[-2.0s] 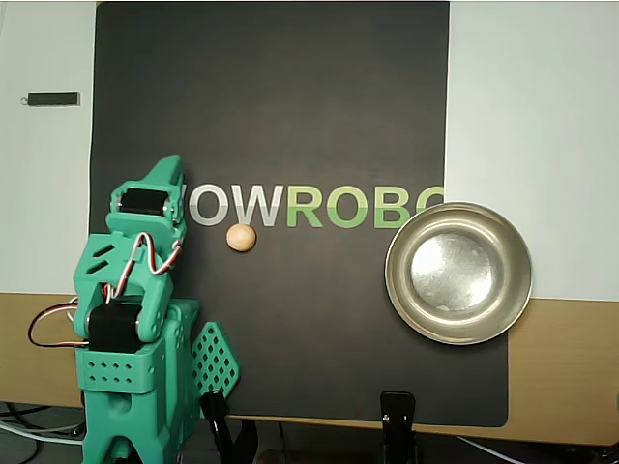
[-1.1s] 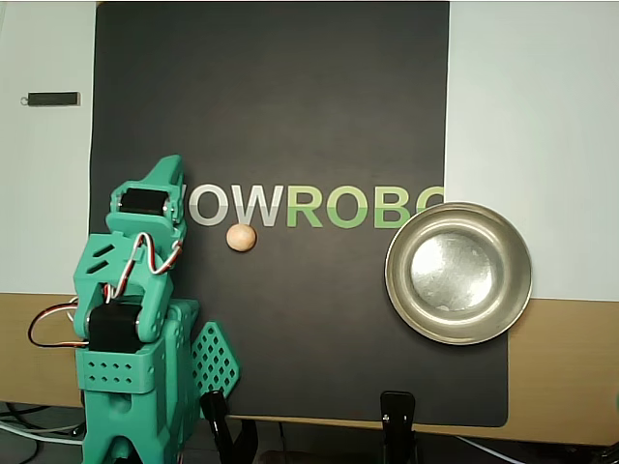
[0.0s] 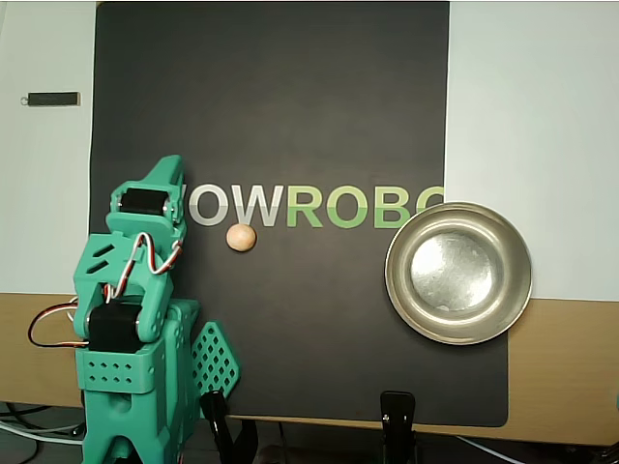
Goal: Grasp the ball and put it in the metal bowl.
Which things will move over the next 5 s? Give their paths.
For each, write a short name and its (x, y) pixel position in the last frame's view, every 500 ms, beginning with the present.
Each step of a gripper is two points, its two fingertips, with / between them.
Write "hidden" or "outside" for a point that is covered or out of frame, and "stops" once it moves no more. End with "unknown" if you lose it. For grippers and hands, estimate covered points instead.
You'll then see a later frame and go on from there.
green robot gripper: (177, 163)/(172, 157) (177, 163)/(172, 157) (178, 164)/(172, 159) (167, 177)/(162, 171) (166, 180)/(160, 173) (166, 181)/(161, 174) (166, 182)/(162, 174) (166, 182)/(162, 174) (169, 181)/(162, 175) (174, 179)/(166, 175) (181, 180)/(172, 177)

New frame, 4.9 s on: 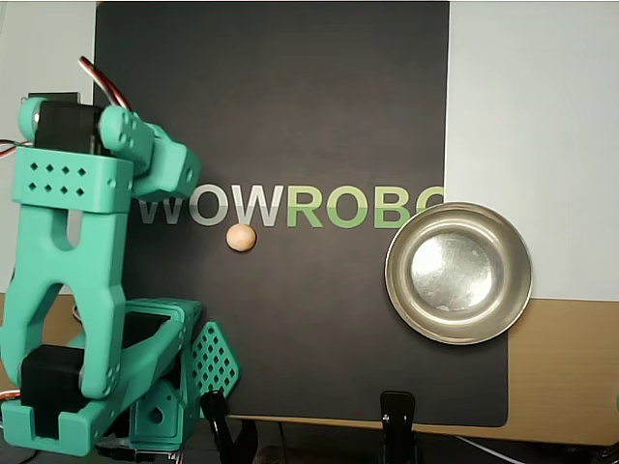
green robot gripper: (181, 180)/(171, 177) (183, 180)/(173, 178) (188, 181)/(178, 179) (197, 189)/(187, 186) (209, 207)/(199, 203) (226, 223)/(217, 218) (242, 237)/(231, 230) (247, 241)/(229, 230) (250, 244)/(220, 225) stops

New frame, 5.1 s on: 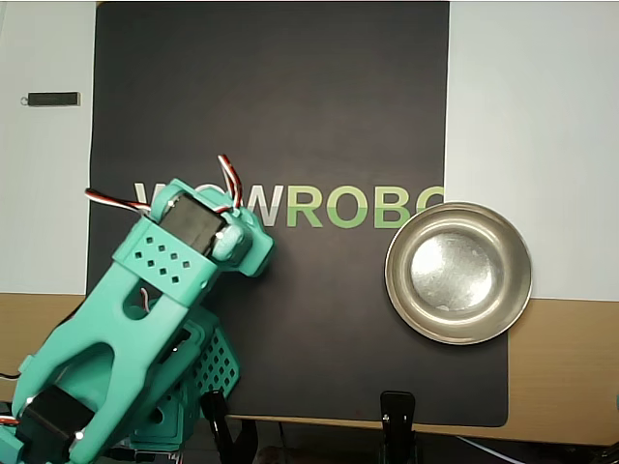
green robot gripper: (253, 246)/(220, 223) (254, 246)/(220, 223) (254, 246)/(220, 223) (254, 246)/(221, 223) (254, 246)/(221, 224) (254, 246)/(223, 225) (253, 246)/(229, 230) (253, 246)/(230, 230) (252, 247)/(229, 231) (251, 250)/(228, 234) (259, 251)/(236, 234)

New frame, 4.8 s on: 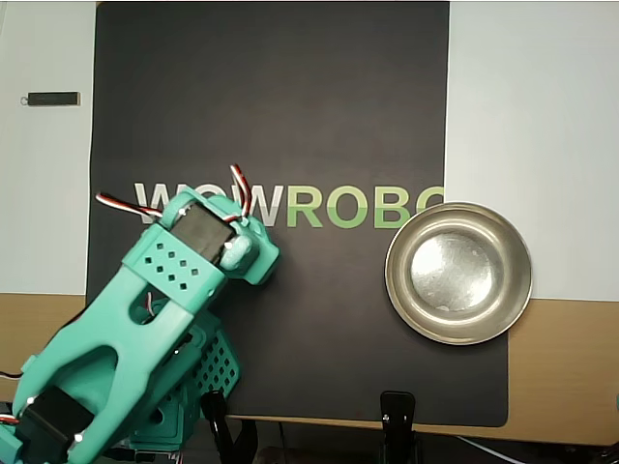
green robot gripper: (254, 250)/(231, 234) (266, 251)/(243, 233) (279, 242)/(255, 223) (338, 263)/(321, 240) (397, 284)/(386, 257) (445, 288)/(437, 260) (471, 289)/(464, 261) (481, 290)/(473, 261) (486, 290)/(478, 261) (486, 290)/(477, 257) (486, 290)/(476, 253)

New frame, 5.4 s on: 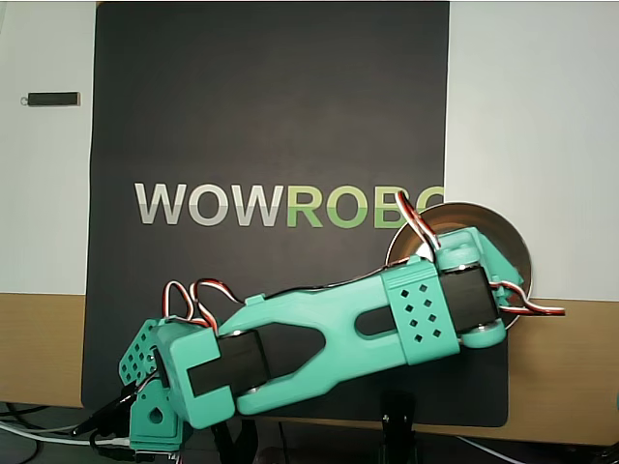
green robot gripper: (486, 290)/(475, 250) (486, 290)/(475, 250) (486, 290)/(475, 250) (481, 286)/(470, 246) (459, 263)/(445, 226) (384, 227)/(370, 194) (296, 188)/(283, 160) (207, 148)/(195, 127) (158, 143)/(150, 125) (146, 137)/(141, 120) (152, 132)/(149, 117)

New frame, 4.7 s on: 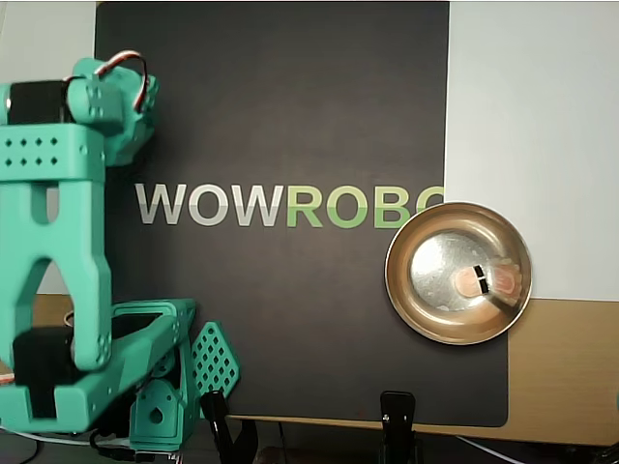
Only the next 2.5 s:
green robot gripper: (147, 132)/(143, 115) (155, 131)/(152, 118) (163, 134)/(161, 127) (171, 149)/(165, 139) (179, 164)/(173, 156) (182, 164)/(176, 156)

